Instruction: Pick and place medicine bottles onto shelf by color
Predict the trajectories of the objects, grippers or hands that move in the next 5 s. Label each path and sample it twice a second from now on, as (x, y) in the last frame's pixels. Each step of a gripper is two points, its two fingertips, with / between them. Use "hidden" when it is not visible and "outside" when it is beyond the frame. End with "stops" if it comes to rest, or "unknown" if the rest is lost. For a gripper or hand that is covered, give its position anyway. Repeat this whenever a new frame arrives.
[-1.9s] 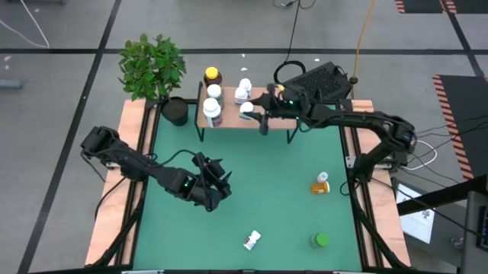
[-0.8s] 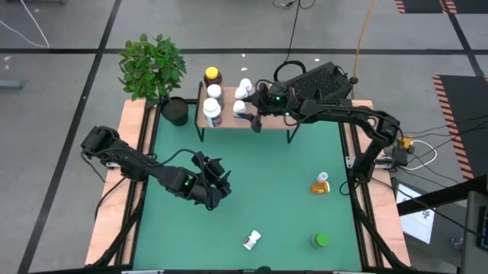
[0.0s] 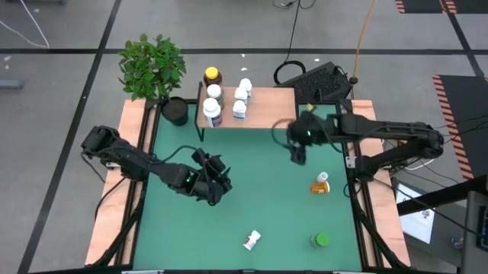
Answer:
robot's left gripper: (222, 155)/(230, 166) (233, 156)/(240, 168) (251, 168)/(255, 182) (275, 206)/(274, 222) (301, 222)/(300, 238) (315, 236)/(311, 252) (320, 238)/(316, 253) (314, 238)/(310, 252) (312, 231)/(310, 245) (308, 229)/(307, 244) (308, 230)/(306, 245)
robot's right gripper: (284, 146)/(288, 132) (318, 176)/(324, 164) (315, 205)/(319, 193) (326, 236)/(326, 226) (324, 238)/(322, 227) (319, 232)/(317, 221) (320, 233)/(318, 222) (321, 231)/(319, 220) (323, 224)/(320, 212) (329, 232)/(326, 220) (337, 249)/(333, 232)

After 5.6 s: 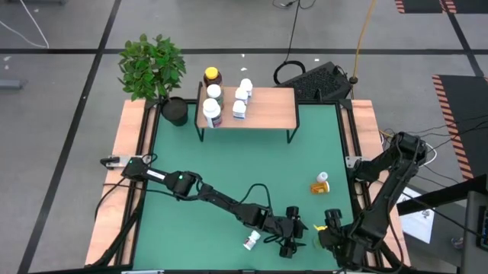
green-capped bottle: (323, 242) (321, 243) (315, 253) (306, 254) (300, 246) (298, 225) (296, 225) (296, 222) (296, 218) (300, 209) (303, 200)
robot's left gripper: (308, 230)/(306, 245) (307, 231)/(306, 245) (311, 246)/(306, 260) (310, 259)/(302, 272) (308, 257)/(304, 267) (305, 218)/(305, 229) (302, 212)/(304, 223) (303, 210)/(306, 222) (303, 211)/(306, 222) (304, 210)/(307, 222) (293, 203)/(299, 222)
robot's right gripper: (329, 250)/(325, 233) (324, 249)/(320, 238) (322, 255)/(314, 247) (313, 252)/(306, 245) (312, 251)/(305, 244) (310, 234)/(308, 223) (306, 227)/(304, 217) (305, 237)/(300, 220) (302, 229)/(298, 211) (297, 226)/(295, 214) (297, 222)/(295, 209)

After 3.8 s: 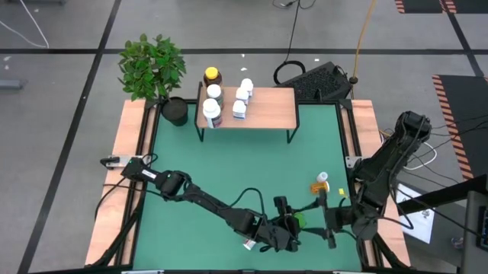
green-capped bottle: (295, 222) (298, 213) (302, 203) (305, 194) (292, 158) (278, 122) (268, 93) (268, 91) stops
robot's left gripper: (303, 211)/(306, 222) (304, 211)/(306, 222) (302, 209)/(306, 224) (279, 196)/(286, 214) (259, 187)/(264, 202) (241, 168)/(249, 182) (225, 154)/(234, 167) (224, 148)/(232, 161) (218, 133)/(226, 146) stops
robot's right gripper: (302, 229)/(299, 211) (298, 228)/(295, 212) (297, 225)/(295, 213) (296, 200)/(293, 188) (279, 134)/(279, 123) (262, 95)/(263, 87) (268, 90)/(267, 82) (268, 86)/(265, 78) stops

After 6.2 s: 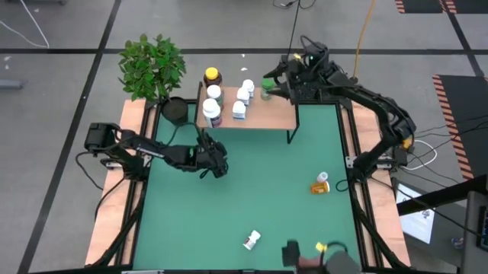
small pink bottle with white cap: (322, 177) (322, 177) (322, 177) (322, 177) (322, 177) (322, 177) hidden hidden hidden hidden (273, 132)
robot's left gripper: (220, 143)/(227, 157) (228, 153)/(234, 168) (236, 162)/(241, 178) (240, 176)/(243, 192) stops
robot's right gripper: (266, 91)/(264, 77) (259, 129)/(257, 112) (264, 172)/(263, 159) (291, 180)/(293, 169) (282, 183)/(283, 172) (298, 181)/(301, 171) (318, 177)/(324, 169) (319, 178)/(325, 171) (319, 179)/(325, 172) (316, 177)/(320, 173) (286, 150)/(289, 144)

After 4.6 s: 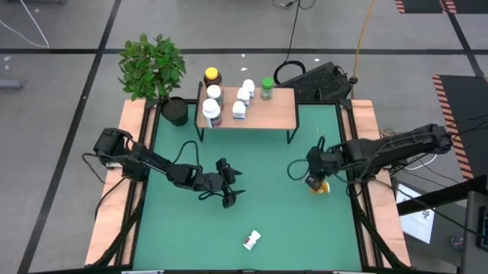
small pink bottle with white cap: hidden (273, 132) hidden hidden hidden hidden (266, 104) stops
orange pill bottle: (320, 188) (319, 184) (317, 179) (317, 178) (317, 179) (317, 179) (317, 179) hidden (317, 179) stops
robot's left gripper: (242, 174)/(245, 190) (242, 176)/(245, 192) (241, 178)/(244, 194) (241, 178)/(244, 194) (241, 178)/(244, 194) (241, 178)/(244, 194) (243, 185)/(247, 200) (249, 218)/(256, 236) (246, 236)/(254, 251) (247, 231)/(256, 246) (247, 234)/(252, 242)
robot's right gripper: (310, 175)/(313, 171) (277, 135)/(280, 129) (266, 105)/(269, 99) (267, 105)/(270, 99) (265, 104)/(269, 96) (271, 105)/(275, 96) (278, 166)/(280, 156) (287, 200)/(286, 191) (286, 213)/(284, 203) stops

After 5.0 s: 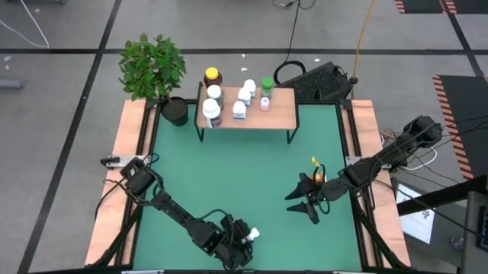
small white bottle with dark red label: (250, 237) (260, 250) (263, 258) (264, 265) (264, 270) (264, 266) (265, 258) (265, 236) (265, 214) (263, 206) (259, 198)
robot's left gripper: (247, 233)/(252, 243) (259, 244)/(262, 254) (270, 267)/outside (269, 270)/outside (269, 269)/outside (268, 266)/outside (268, 251)/(267, 269) (260, 228)/(266, 246) (256, 213)/(264, 230) (254, 203)/(264, 218) (258, 197)/(264, 206)
robot's right gripper: (287, 209)/(285, 200) (294, 242)/(288, 232) (283, 272)/(279, 263) outside/(275, 268) outside/(270, 271) outside/(267, 267) (269, 264)/(264, 255) (269, 235)/(268, 226) (265, 211)/(267, 204) (264, 206)/(266, 200) (261, 198)/(263, 192)

